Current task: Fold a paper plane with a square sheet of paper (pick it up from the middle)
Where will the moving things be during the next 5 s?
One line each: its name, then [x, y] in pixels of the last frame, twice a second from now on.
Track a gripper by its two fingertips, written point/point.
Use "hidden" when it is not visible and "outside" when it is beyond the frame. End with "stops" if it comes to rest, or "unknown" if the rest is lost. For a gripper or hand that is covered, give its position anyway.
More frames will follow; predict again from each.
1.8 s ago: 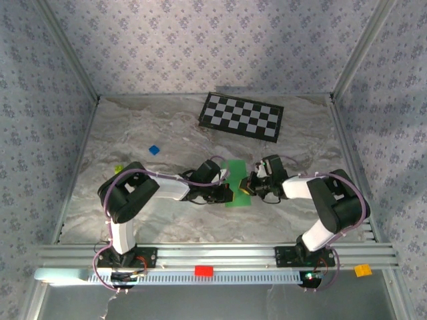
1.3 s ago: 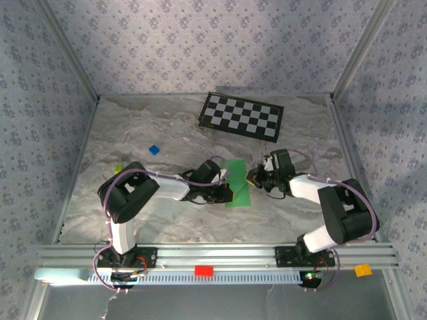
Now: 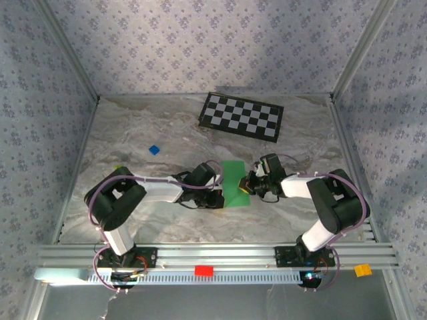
robot's left gripper: [223, 206]/[223, 206] [238, 191]/[238, 191] [234, 198]/[234, 198] [228, 202]/[229, 202] [227, 206]/[227, 206] [226, 204]/[227, 204] [235, 187]/[235, 187] [229, 188]/[230, 188] [227, 191]/[227, 191] stops
robot's right gripper: [239, 187]/[239, 187] [239, 187]/[239, 187] [239, 187]/[239, 187] [239, 186]/[239, 187] [239, 187]/[239, 187] [239, 186]/[239, 186] [245, 184]/[248, 186] [245, 197]/[250, 200] [245, 200]/[251, 204] [242, 197]/[247, 201] [239, 190]/[245, 194]

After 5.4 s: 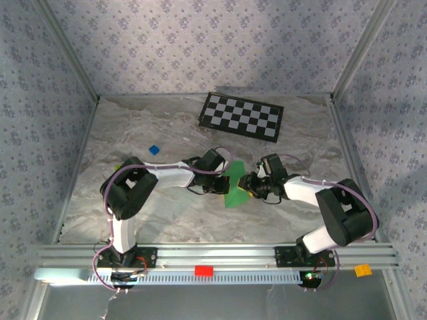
green sheet of paper: [235, 184] [235, 184] [235, 183] [243, 178] [257, 174] [250, 182] [225, 189] [220, 189] stops
robot's left gripper: [227, 191]/[227, 191] [227, 191]/[227, 191] [227, 191]/[227, 191] [215, 177]/[221, 177] [181, 176]/[191, 175] [160, 177]/[171, 173] [149, 181]/[160, 176] [163, 185]/[174, 182] [189, 188]/[198, 185] [195, 188]/[204, 184] [202, 191]/[209, 187]
robot's right gripper: [239, 186]/[244, 190] [239, 182]/[243, 185] [241, 182]/[242, 183] [247, 177]/[247, 177] [262, 172]/[263, 172] [245, 177]/[245, 177] [211, 188]/[215, 187] [220, 182]/[224, 183] [227, 187]/[228, 187] [228, 191]/[228, 191] [229, 192]/[229, 192]

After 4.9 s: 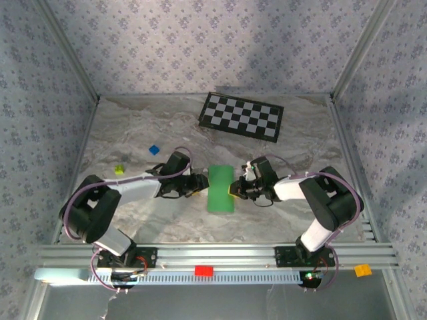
robot's left gripper: [201, 190]/[208, 186] [205, 191]/[211, 187] [207, 191]/[212, 188] [209, 190]/[213, 187] [208, 190]/[213, 187] [208, 191]/[213, 187] [210, 190]/[214, 187] stops
robot's right gripper: [229, 192]/[229, 192] [229, 192]/[229, 192] [229, 192]/[229, 192] [229, 192]/[229, 192] [229, 192]/[229, 192] [229, 192]/[229, 192] [229, 192]/[229, 192] [229, 192]/[229, 192] [230, 189]/[233, 191] [215, 199]/[225, 193] [206, 214]/[214, 201]

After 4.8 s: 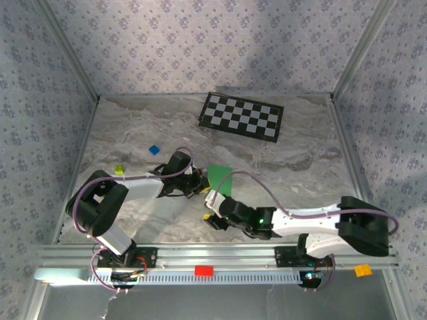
green sheet of paper: [219, 188] [219, 187] [219, 187] [219, 186] [218, 186] [218, 195] stops
robot's left gripper: [210, 187]/[210, 187] [210, 187]/[210, 187] [210, 187]/[210, 187] [201, 189]/[209, 183] [198, 176]/[203, 173] [210, 176]/[212, 175] [215, 187]/[215, 187] stops
robot's right gripper: [207, 214]/[215, 202] [209, 208]/[215, 199] [213, 202]/[214, 201] [214, 200]/[214, 200] [211, 204]/[211, 204] [208, 210]/[208, 210] [209, 210]/[209, 210] [216, 208]/[216, 208] [219, 204]/[219, 204] stops

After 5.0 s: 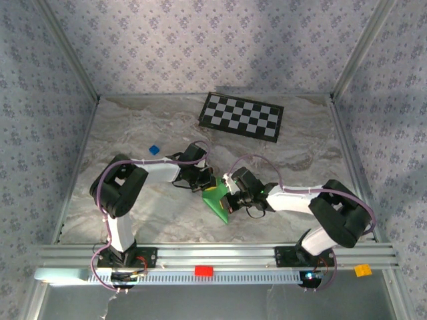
robot's left gripper: [215, 187]/[215, 187] [215, 187]/[215, 187] [215, 187]/[215, 187] [213, 183]/[215, 182] [207, 177]/[209, 176] [210, 192]/[210, 192] [216, 199]/[216, 199] [215, 201]/[215, 201] stops
robot's right gripper: [222, 203]/[222, 203] [222, 203]/[222, 203] [222, 204]/[223, 204] [222, 203]/[222, 203] [222, 202]/[222, 202] [222, 201]/[222, 200] [222, 200]/[222, 200] [221, 200]/[222, 200] [221, 200]/[222, 200] [222, 197]/[228, 195] [215, 210]/[216, 210]

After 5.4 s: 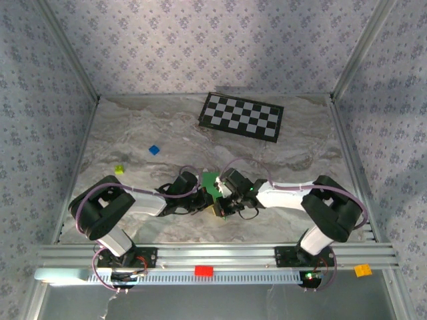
robot's left gripper: [214, 203]/[214, 203] [214, 203]/[214, 203] [214, 203]/[214, 203] [214, 203]/[214, 203] [214, 203]/[214, 203] [214, 202]/[214, 202] [218, 202]/[218, 202] [215, 203]/[215, 203] [207, 194]/[207, 194] [201, 186]/[202, 186] [214, 198]/[214, 198]
robot's right gripper: [215, 212]/[216, 212] [218, 214]/[219, 214] [220, 216]/[221, 216] [224, 220]/[225, 220] [218, 209]/[219, 209] [220, 212]/[220, 212] stops

